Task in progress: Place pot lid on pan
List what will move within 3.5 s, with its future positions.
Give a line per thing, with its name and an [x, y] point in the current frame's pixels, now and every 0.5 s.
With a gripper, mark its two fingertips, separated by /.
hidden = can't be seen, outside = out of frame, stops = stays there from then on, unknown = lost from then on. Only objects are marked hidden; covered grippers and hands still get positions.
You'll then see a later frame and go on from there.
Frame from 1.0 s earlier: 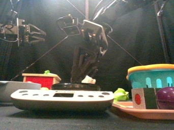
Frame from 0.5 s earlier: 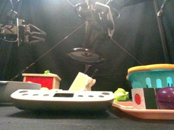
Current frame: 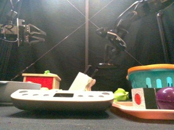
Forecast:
black pot lid: [107, 65] [110, 81] [114, 89] hidden hidden hidden hidden hidden
right gripper: [105, 63]/[109, 63] [110, 78]/[113, 79] [112, 87]/[116, 87] [113, 88]/[116, 89] [113, 90]/[116, 90] [113, 91]/[118, 91] [110, 90]/[120, 91] [109, 90]/[122, 91]

